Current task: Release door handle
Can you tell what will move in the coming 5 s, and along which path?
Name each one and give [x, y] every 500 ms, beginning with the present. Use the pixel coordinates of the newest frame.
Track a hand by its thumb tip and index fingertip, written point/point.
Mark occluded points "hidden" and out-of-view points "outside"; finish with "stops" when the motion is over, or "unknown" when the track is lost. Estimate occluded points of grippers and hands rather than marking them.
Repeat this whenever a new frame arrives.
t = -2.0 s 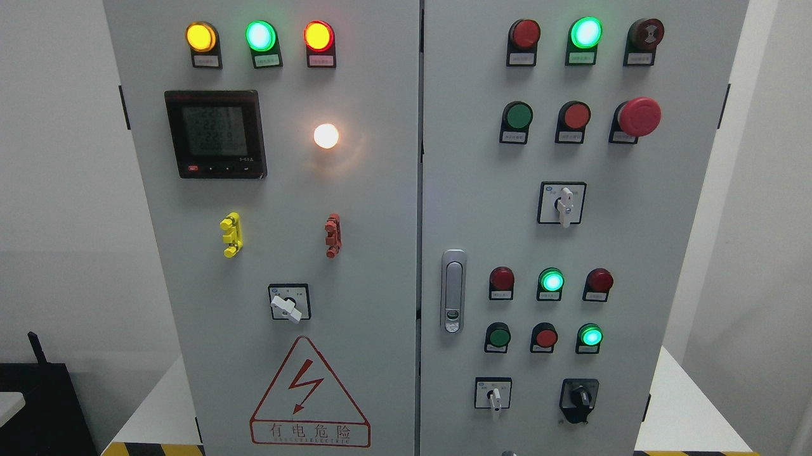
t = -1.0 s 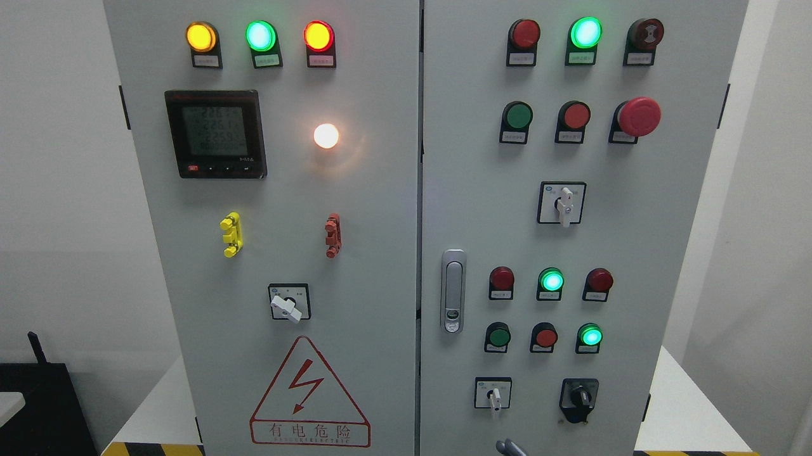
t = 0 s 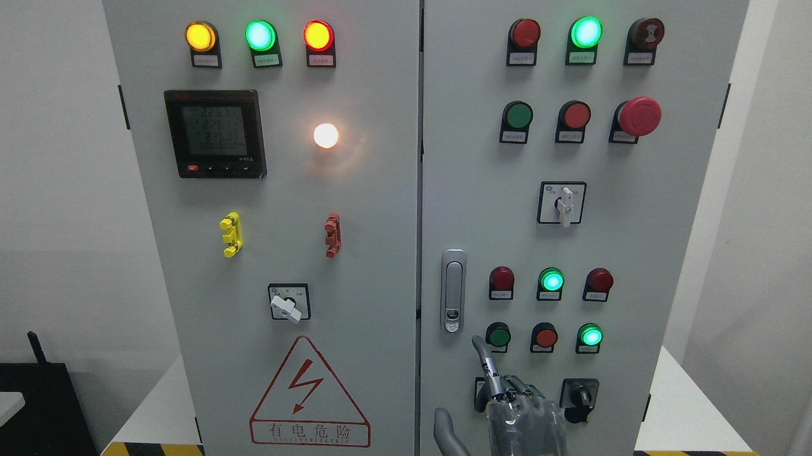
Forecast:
grey robot hand: [441, 410]/[476, 338] [428, 397]/[455, 326] [422, 395]/[449, 327] [426, 394]/[452, 326] [429, 390]/[453, 320] [429, 391]/[454, 322] [429, 394]/[453, 324] [428, 395]/[453, 324] [429, 391]/[454, 320] [434, 381]/[461, 338] [439, 373]/[469, 359]

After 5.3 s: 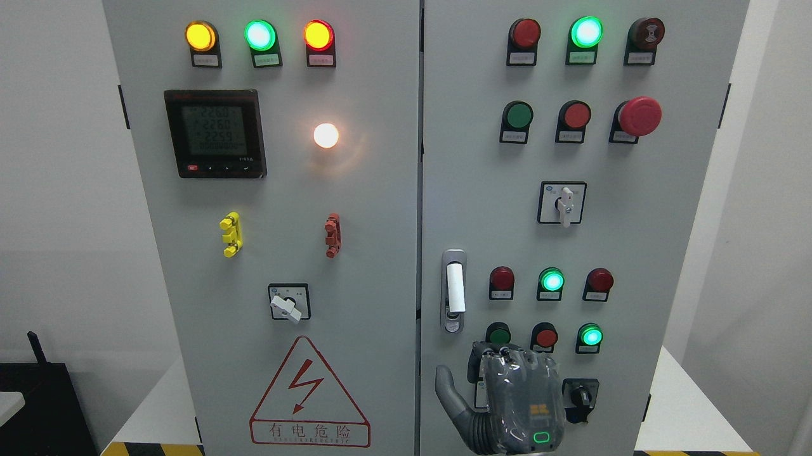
grey robot hand: [443, 367]/[473, 371] [441, 349]/[479, 363] [437, 334]/[480, 353] [435, 324]/[480, 342] [436, 317]/[480, 334] [440, 312]/[481, 333] [444, 308]/[483, 331] [448, 305]/[485, 331] [453, 304]/[489, 333] [457, 304]/[492, 334] [462, 305]/[495, 333]

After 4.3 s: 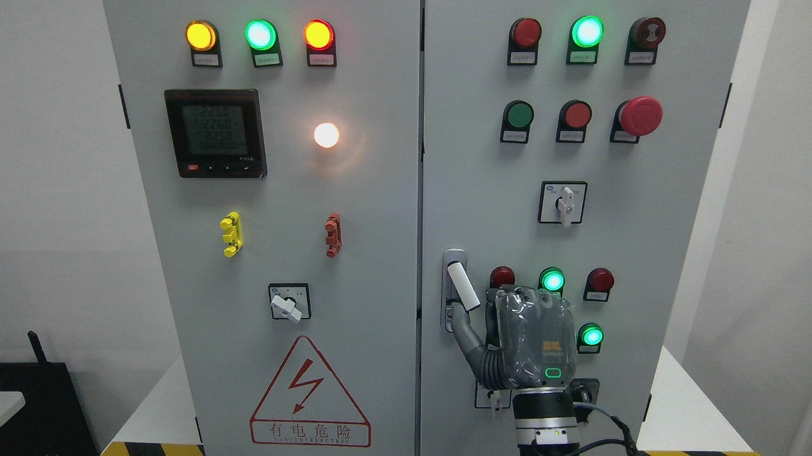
grey robot hand: [455, 304]/[491, 334] [460, 305]/[494, 334] [464, 303]/[497, 332] [466, 298]/[500, 327] [471, 293]/[504, 321] [478, 288]/[509, 315] [480, 286]/[511, 314] [490, 300]/[520, 332] [509, 332]/[532, 335] [528, 337]/[560, 295] [543, 334]/[598, 266]

